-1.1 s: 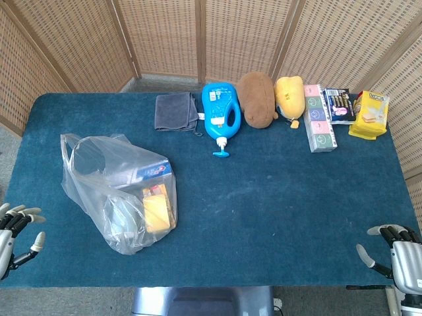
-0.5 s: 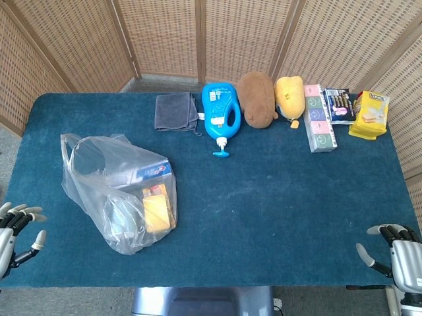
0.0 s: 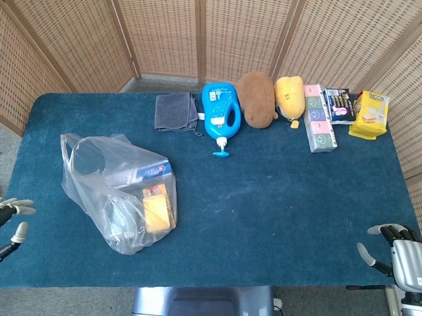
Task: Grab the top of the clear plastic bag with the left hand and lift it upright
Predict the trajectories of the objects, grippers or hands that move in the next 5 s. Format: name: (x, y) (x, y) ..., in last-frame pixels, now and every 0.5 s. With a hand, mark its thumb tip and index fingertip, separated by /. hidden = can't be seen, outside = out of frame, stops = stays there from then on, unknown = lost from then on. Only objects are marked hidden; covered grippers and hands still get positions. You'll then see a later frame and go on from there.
clear plastic bag with groceries: (122, 190) (122, 190) (122, 190) (122, 190) (122, 190) (122, 190) (122, 190) (123, 190) (124, 191) (126, 194) (128, 197)
left robot hand: (24, 223)/(36, 211) (4, 213)/(22, 199) (0, 193)/(18, 180) (3, 174)/(26, 166) (8, 159)/(39, 157) (11, 153)/(40, 148) (19, 150)/(45, 145) (40, 145)/(66, 142) (59, 142)/(86, 142) (64, 152)/(95, 151) (68, 158)/(102, 158)
right robot hand: (359, 244)/(368, 232) (357, 242)/(367, 231) (355, 240)/(365, 230) (354, 239)/(365, 229) (355, 239)/(366, 229) (356, 239)/(367, 229) (358, 239)/(369, 229) (360, 241)/(371, 230) (363, 242)/(374, 232) stops

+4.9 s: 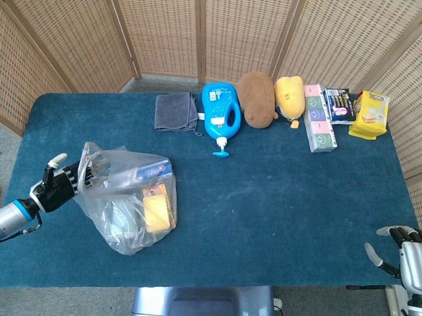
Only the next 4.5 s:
clear plastic bag with groceries: (127, 197) (128, 199) (126, 198) (127, 195) (129, 195) (130, 194) (130, 196) (133, 194) (136, 189) (137, 168)
left robot hand: (66, 155)/(101, 155) (68, 168)/(100, 168) (66, 169)/(97, 170) (73, 157)/(105, 159) (81, 146)/(114, 148) (81, 138)/(116, 141) (70, 136)/(107, 139) (84, 130)/(100, 140) (101, 128)/(101, 132) (107, 105)/(106, 110)
right robot hand: (366, 244)/(377, 232) (365, 243)/(376, 232) (364, 243)/(375, 232) (368, 245)/(379, 233) (371, 245)/(382, 234) (372, 246)/(383, 234) (371, 246)/(381, 234) (372, 246)/(382, 234) (374, 246)/(384, 234) (377, 247)/(387, 235)

